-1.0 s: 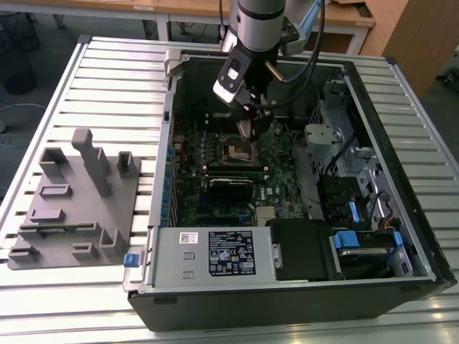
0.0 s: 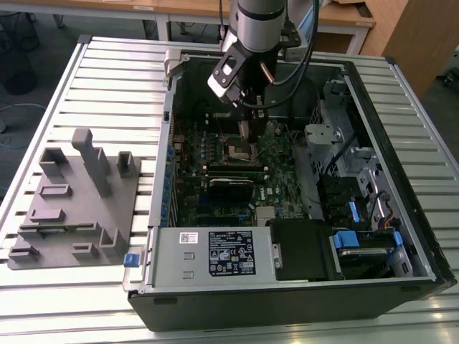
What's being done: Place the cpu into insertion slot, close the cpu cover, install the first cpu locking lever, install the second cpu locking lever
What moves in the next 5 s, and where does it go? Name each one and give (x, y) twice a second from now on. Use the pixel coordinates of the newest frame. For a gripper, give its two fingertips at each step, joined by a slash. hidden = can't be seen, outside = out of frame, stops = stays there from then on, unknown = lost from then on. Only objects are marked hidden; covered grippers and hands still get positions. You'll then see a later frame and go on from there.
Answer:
square silver CPU: (246, 128) (245, 129) (244, 129) (243, 129) (242, 130) (242, 132) (241, 134) (240, 136) (239, 138) stops
black robot gripper: (251, 140)/(242, 120) (250, 140)/(241, 120) (249, 140)/(241, 120) (247, 141)/(240, 120) (246, 141)/(240, 120) (245, 143)/(239, 123) (244, 145)/(238, 125) (244, 147)/(238, 127) (243, 149)/(237, 129) stops

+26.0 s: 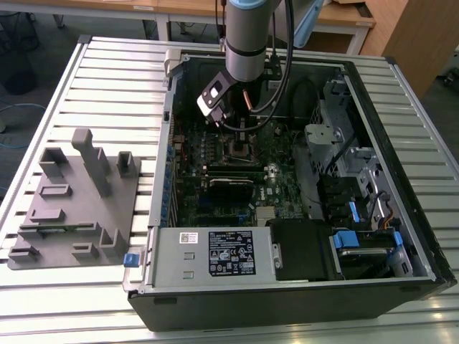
black robot gripper: (238, 150)/(237, 146) (238, 150)/(237, 146) (238, 148)/(237, 145) (238, 146)/(237, 143) (239, 143)/(238, 140) (239, 142)/(238, 138) stops

